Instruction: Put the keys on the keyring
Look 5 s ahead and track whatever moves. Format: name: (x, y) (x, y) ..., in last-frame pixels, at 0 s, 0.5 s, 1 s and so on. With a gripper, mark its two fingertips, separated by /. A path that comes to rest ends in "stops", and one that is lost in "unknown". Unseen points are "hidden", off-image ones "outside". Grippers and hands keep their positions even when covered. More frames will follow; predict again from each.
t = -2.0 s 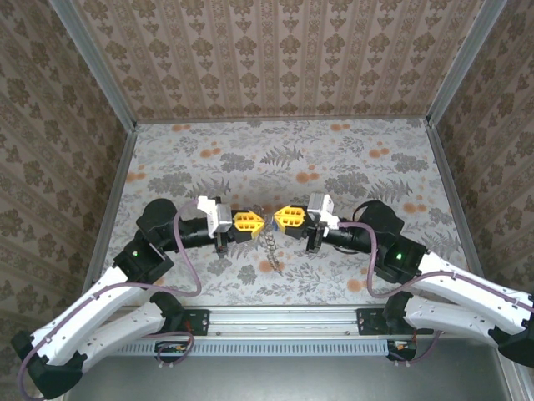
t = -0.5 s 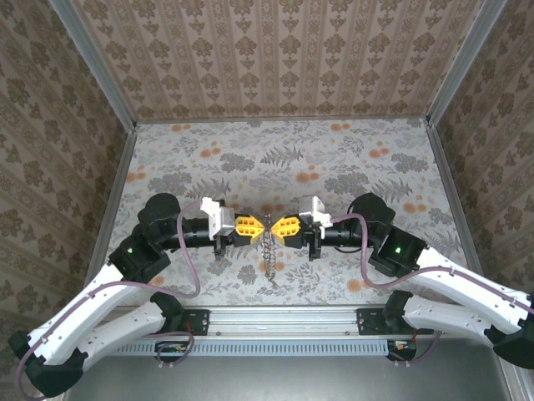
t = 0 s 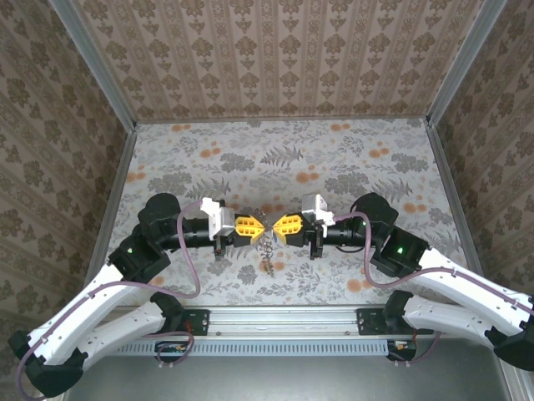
yellow-headed key: (270, 272) (266, 289) (264, 290) (269, 288) (275, 286) (274, 287) (274, 288) (268, 283) (265, 284) stops
robot's right gripper: (274, 228)/(274, 227) (271, 229)/(271, 228) (275, 229)/(275, 228) (272, 229)/(272, 228) (274, 230)/(274, 229) (274, 231)/(274, 230) (273, 231)/(273, 230) (272, 232)/(272, 231) (271, 233)/(271, 232) (270, 234)/(270, 233) (266, 238)/(266, 237)

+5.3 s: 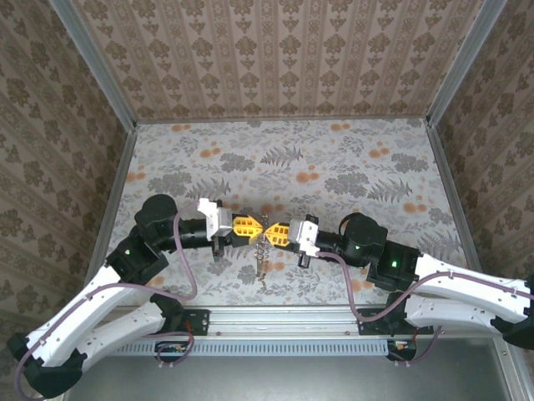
metal keyring holder with rings: (262, 246) (263, 246) (264, 244) (266, 243) (267, 246) (267, 250) (268, 244) (270, 239) stops
yellow-headed key: (263, 284) (264, 284) (269, 281) (272, 281) (270, 284) (269, 289) (266, 281) (264, 273) (266, 265) (274, 267) (274, 271)
robot's left gripper: (262, 229)/(262, 229) (263, 228)/(263, 228) (264, 226)/(264, 226) (263, 225)/(263, 225) (263, 229)/(263, 229) (265, 233)/(265, 233) (267, 231)/(267, 231) (256, 205)/(259, 214) (266, 210)/(268, 219) (265, 213)/(267, 221) (266, 221)/(266, 221)
robot's right gripper: (265, 234)/(266, 233) (265, 241)/(268, 232) (279, 244)/(282, 232) (274, 240)/(277, 229) (272, 241)/(273, 228) (267, 239)/(269, 226) (267, 233)/(267, 232) (271, 218)/(272, 217) (272, 216)/(273, 215) (272, 219)/(272, 218) (272, 223)/(272, 220)

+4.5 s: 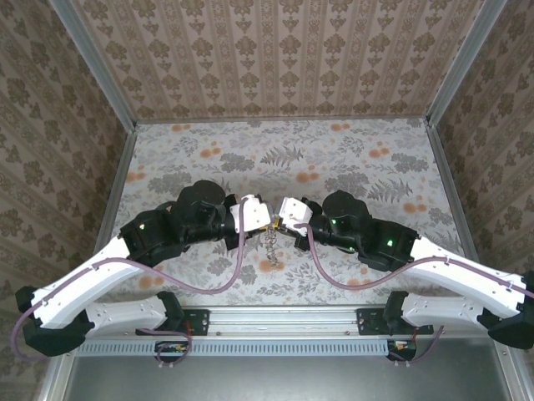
metal keyring holder with rings: (270, 236) (271, 239) (271, 241) (271, 241) (272, 235) (273, 229) (270, 240) (266, 253) (270, 251) (272, 242) (272, 240)
blue-headed key: hidden hidden hidden (274, 233) (274, 232) (274, 232) (274, 236) (274, 243) (275, 246) (273, 242) (271, 240)
yellow-headed key: (274, 267) (274, 271) (275, 276) (275, 278) (275, 268) (274, 258) (275, 274) (269, 294) (264, 291) (268, 275) (272, 270)
robot's left gripper: (265, 214)/(267, 221) (266, 221)/(266, 222) (266, 227)/(266, 227) (267, 228)/(267, 228) (268, 225)/(268, 225) (269, 215)/(269, 215) (268, 223)/(268, 223) (267, 235)/(267, 235) (269, 237)/(269, 237) (263, 221)/(265, 230) (267, 223)/(269, 230)
robot's right gripper: (272, 219)/(272, 218) (271, 224)/(273, 220) (272, 233)/(274, 223) (275, 234)/(277, 224) (274, 230)/(275, 227) (271, 232)/(273, 222) (284, 234)/(287, 223) (275, 241)/(277, 230) (273, 238)/(273, 236) (272, 226)/(272, 226) (272, 230)/(272, 229)

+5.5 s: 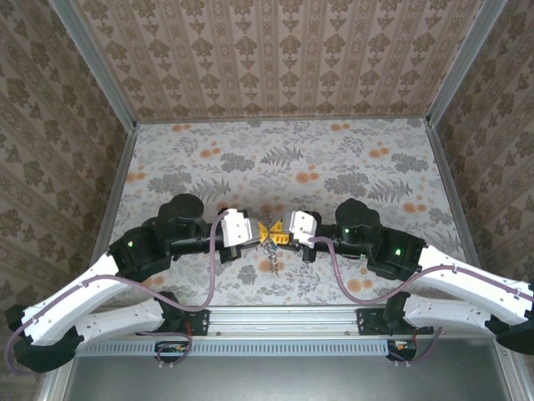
metal keyring holder with rings: (271, 242) (269, 251) (270, 248) (267, 243) (265, 249) (271, 256) (271, 252) (272, 251) (273, 250) (273, 249) (270, 246)
yellow-headed key: (275, 272) (263, 286) (264, 285) (257, 275) (261, 282) (278, 294) (279, 293) (277, 290) (279, 288) (277, 285) (266, 281)
robot's right gripper: (270, 235)/(271, 230) (271, 237)/(271, 231) (274, 228)/(274, 227) (273, 227)/(273, 226) (271, 237)/(272, 229) (274, 242)/(274, 238) (272, 243)/(272, 234) (275, 240)/(276, 230) (281, 242)/(283, 229) (275, 240)/(276, 228) (272, 233)/(272, 232)

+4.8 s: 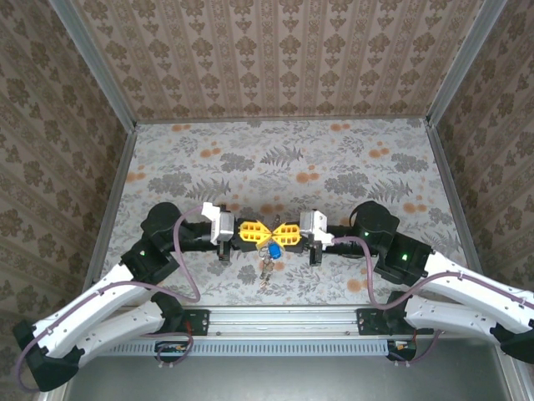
yellow-headed key: (264, 283) (268, 279) (270, 275) (268, 276) (262, 288) (266, 288) (266, 286) (270, 283) (277, 278) (279, 293) (273, 298)
robot's left gripper: (270, 235)/(270, 235) (262, 219)/(263, 227) (266, 223)/(267, 231) (267, 226)/(268, 230) (268, 229)/(268, 229) (270, 234)/(270, 234) (272, 233)/(272, 233) (275, 221)/(276, 228) (273, 228)/(273, 228) (268, 241)/(268, 241) (269, 242)/(269, 242)
robot's right gripper: (273, 236)/(273, 235) (272, 226)/(272, 225) (269, 228)/(269, 227) (270, 230)/(270, 229) (270, 230)/(271, 229) (271, 237)/(271, 231) (273, 237)/(274, 230) (276, 223)/(276, 222) (275, 228)/(275, 228) (269, 242)/(270, 236) (271, 242)/(271, 238)

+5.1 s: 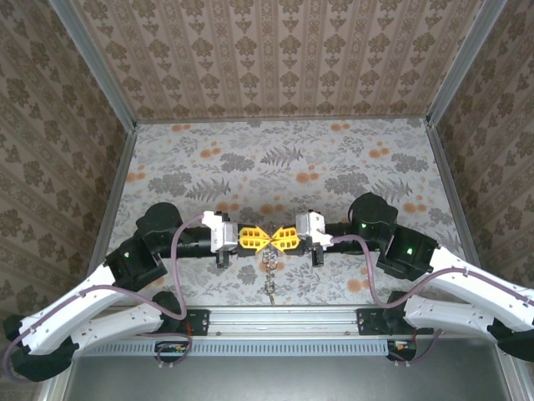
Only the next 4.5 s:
metal keyring holder with rings: (270, 258) (271, 247) (269, 247) (268, 257) (274, 252) (278, 246) (276, 253) (273, 259) (272, 254) (275, 241)
yellow-headed key: (271, 298) (269, 284) (268, 281) (274, 291) (277, 283) (283, 279) (279, 288) (274, 297) (286, 285) (290, 270)
robot's left gripper: (269, 241)/(269, 241) (272, 228)/(273, 230) (270, 234)/(270, 234) (270, 243)/(270, 243) (274, 243)/(274, 243) (275, 232)/(276, 238) (272, 241)/(272, 241) (266, 244)/(266, 244) (268, 243)/(268, 243) (274, 224)/(275, 230)
robot's right gripper: (272, 241)/(272, 240) (273, 232)/(273, 231) (272, 236)/(272, 235) (272, 246)/(272, 239) (275, 243)/(275, 242) (275, 235)/(275, 234) (273, 242)/(273, 240) (267, 248)/(266, 239) (270, 243)/(270, 242) (272, 228)/(272, 227)

